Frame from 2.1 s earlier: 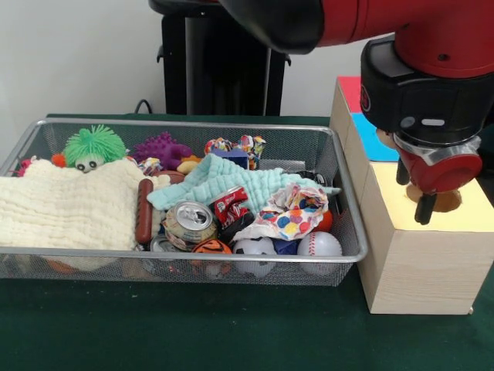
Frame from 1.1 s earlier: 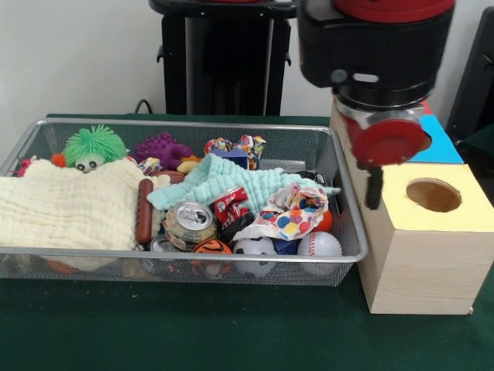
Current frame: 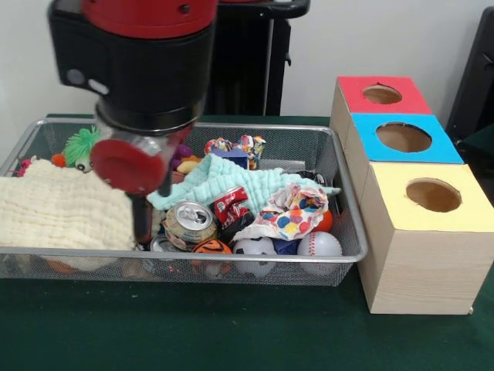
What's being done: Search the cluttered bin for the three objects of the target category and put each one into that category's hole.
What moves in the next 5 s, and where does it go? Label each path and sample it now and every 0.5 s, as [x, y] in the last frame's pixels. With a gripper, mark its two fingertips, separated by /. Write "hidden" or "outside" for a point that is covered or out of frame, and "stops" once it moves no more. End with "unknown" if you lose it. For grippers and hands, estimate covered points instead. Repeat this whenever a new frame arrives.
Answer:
gripper: [167, 200]/[154, 230] [72, 222]/[48, 253] outside outside outside [36, 212]/[7, 242] [61, 201]/[35, 230] [65, 221]/[39, 251] [62, 236]/[37, 264] [76, 237]/[53, 266] [75, 227]/[54, 258]

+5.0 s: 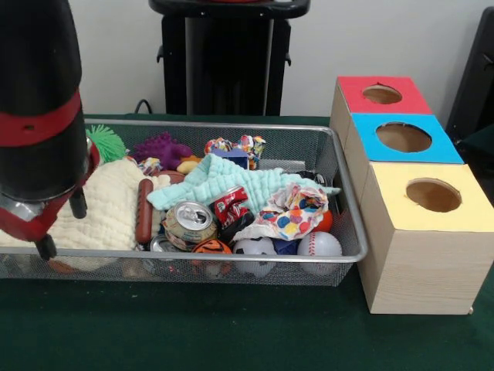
gripper: [71, 224]/[50, 255] [64, 201]/[44, 228] [65, 187]/[43, 208] [79, 173]/[61, 194] [94, 171]/[77, 190] [69, 160]/[51, 178] [64, 155]/[46, 173] [49, 162]/[29, 178] [44, 176]/[22, 192] [77, 194]/[57, 212] [93, 204]/[73, 222]

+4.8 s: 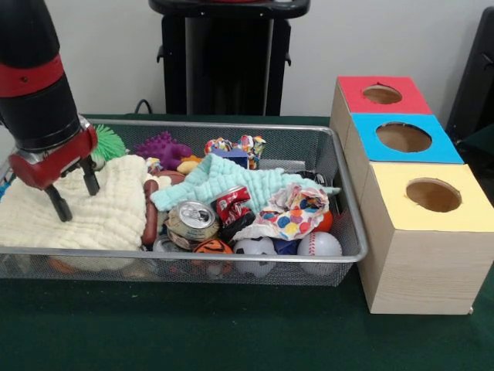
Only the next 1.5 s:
cream cloth: [79, 211] [84, 211] [87, 214] [100, 220]
gripper: [91, 203]/[71, 221] [89, 217]/[89, 217] [92, 234]/[92, 234] [119, 242]/[119, 242]

